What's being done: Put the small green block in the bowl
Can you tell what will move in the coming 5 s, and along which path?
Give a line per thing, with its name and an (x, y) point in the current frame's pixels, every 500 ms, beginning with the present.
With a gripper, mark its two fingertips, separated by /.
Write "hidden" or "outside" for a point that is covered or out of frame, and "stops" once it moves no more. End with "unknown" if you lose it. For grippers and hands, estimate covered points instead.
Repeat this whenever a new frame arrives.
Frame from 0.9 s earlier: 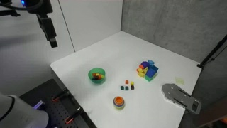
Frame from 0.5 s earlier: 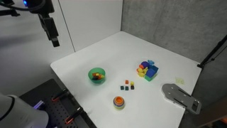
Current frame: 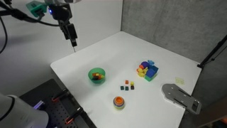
small dark green block: (122, 88) (122, 88) (122, 88) (122, 88) (122, 88) (122, 88) (122, 88) (122, 88) (122, 88) (122, 87) (119, 82)
gripper: (74, 47)/(68, 40) (93, 54)/(87, 47) (108, 62)/(102, 55) (117, 71)/(113, 64) (120, 73)/(115, 66) (119, 78)/(116, 71) (122, 86)/(120, 78) (125, 91)/(123, 82) (125, 93)/(123, 85) (123, 90)/(122, 87) (120, 84)/(119, 81)

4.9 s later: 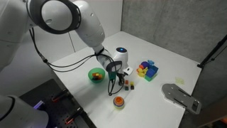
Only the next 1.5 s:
small dark green block: (120, 84) (110, 74) (100, 72) (100, 76)
gripper: (121, 85)/(120, 82) (112, 75)/(111, 73) (101, 71)/(99, 67) (98, 68)/(95, 61)

